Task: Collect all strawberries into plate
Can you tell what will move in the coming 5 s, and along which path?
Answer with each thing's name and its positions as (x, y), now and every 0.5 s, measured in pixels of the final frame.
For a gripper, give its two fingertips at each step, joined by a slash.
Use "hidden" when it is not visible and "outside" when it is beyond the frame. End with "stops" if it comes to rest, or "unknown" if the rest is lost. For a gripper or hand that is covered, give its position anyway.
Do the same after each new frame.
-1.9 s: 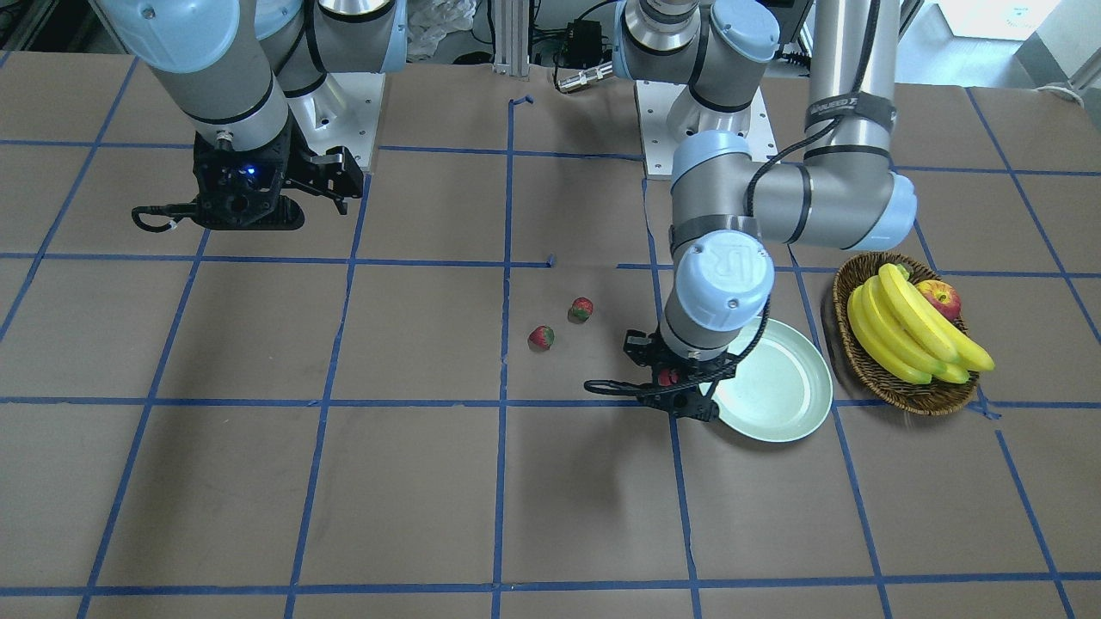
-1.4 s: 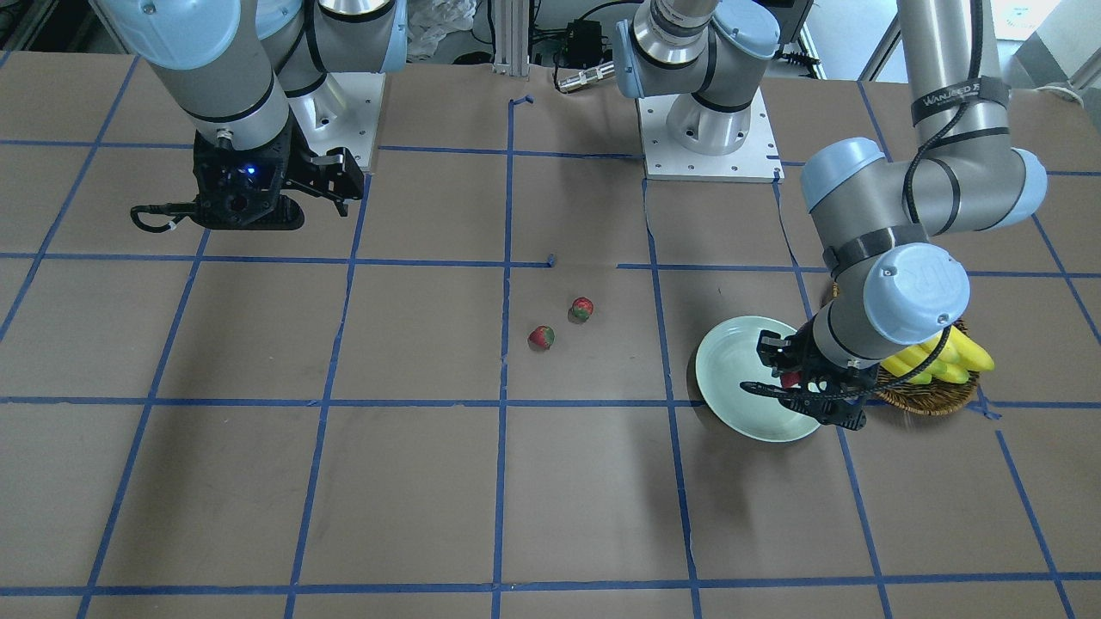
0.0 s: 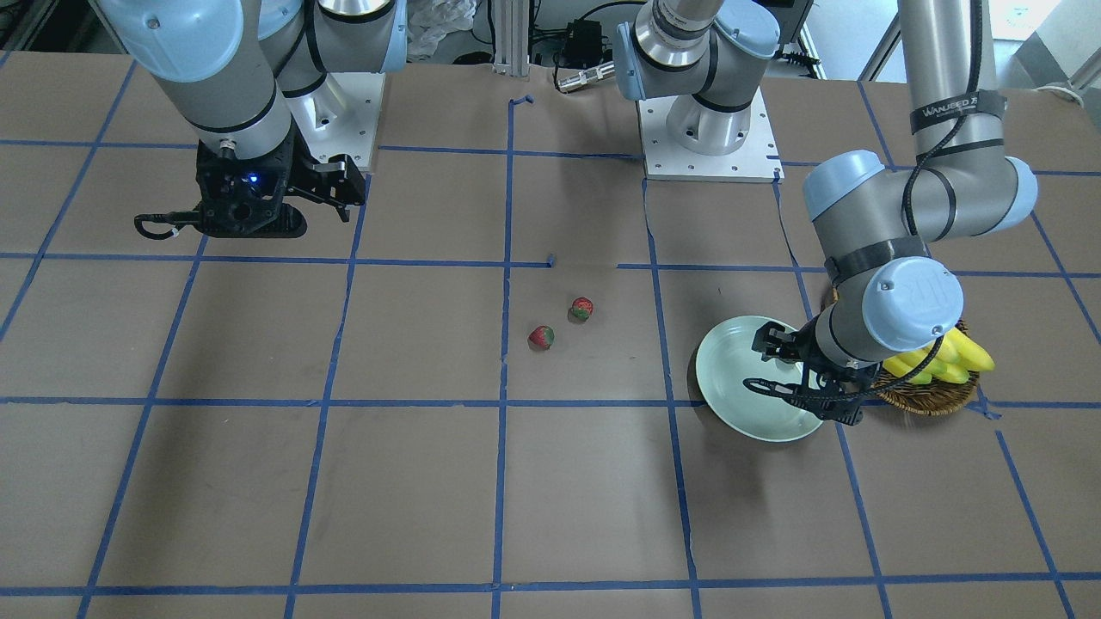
robot's left gripper: (818, 371)/(768, 355) (776, 366)/(713, 348) (676, 349)/(616, 328) (618, 326)/(564, 306) (607, 315)/(556, 296) (602, 314)/(554, 297) (600, 313)/(559, 298) (594, 311)/(576, 305) (625, 329)/(604, 322) (724, 353)/(702, 346) (784, 359)/(762, 350)

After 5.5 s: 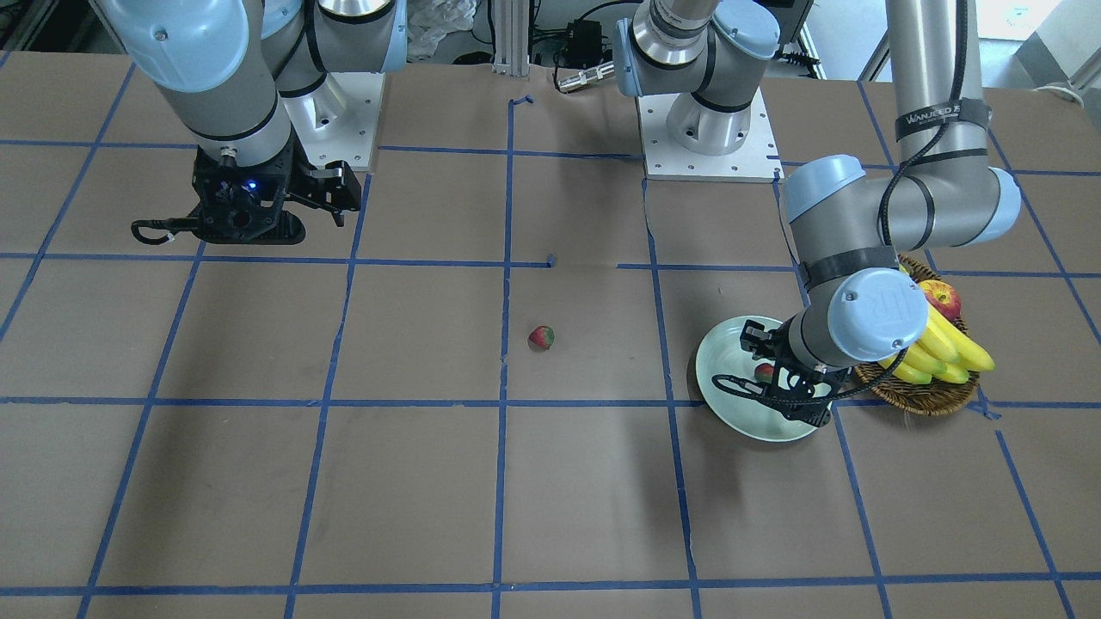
robot's left gripper: (794, 367)/(756, 352) (774, 366)/(715, 344) (667, 347)/(611, 326) (599, 343)/(553, 314) (572, 359)/(529, 329) (558, 358)/(520, 330) (547, 348)/(531, 337) (567, 354)/(551, 344) (688, 377)/(670, 368) (772, 385)/(755, 376) (799, 389)/(749, 366)

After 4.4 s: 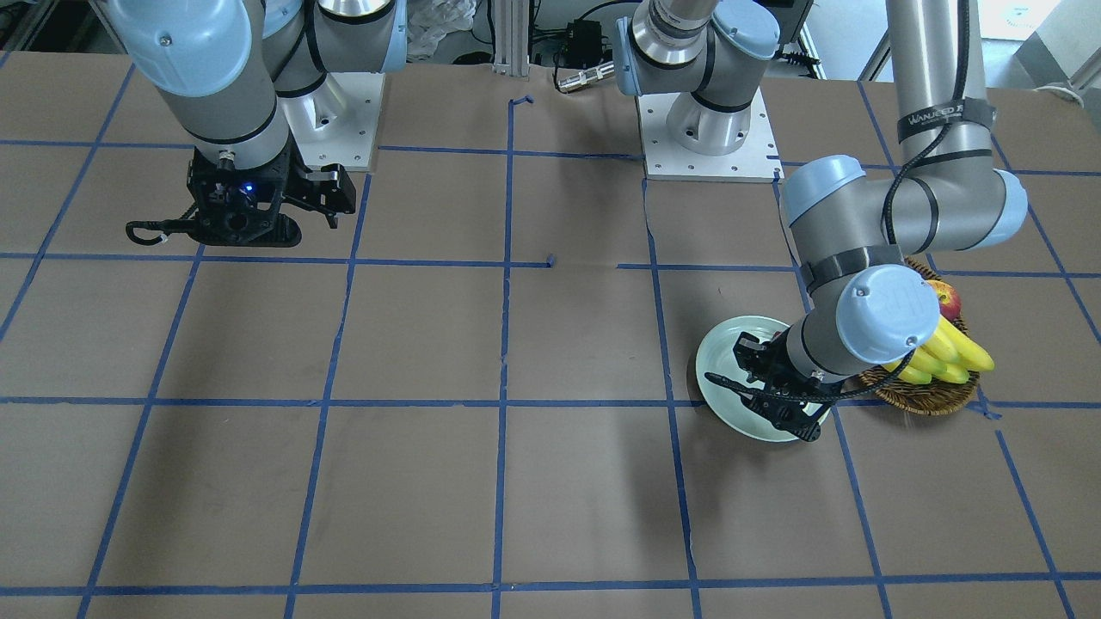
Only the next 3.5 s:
robot's left gripper: (768, 385)/(751, 375) (794, 389)/(752, 368) (810, 375)/(742, 361) (787, 320)/(711, 320) (814, 240)/(730, 242) (760, 223)/(681, 223) (739, 227)/(661, 226) (734, 224)/(656, 221)
robot's right gripper: (331, 221)/(251, 219) (330, 221)/(250, 219) (329, 220)/(249, 218) (326, 218)/(245, 216) (325, 217)/(242, 214) (334, 216)/(250, 214) (347, 235)/(260, 236) (365, 197)/(277, 203)

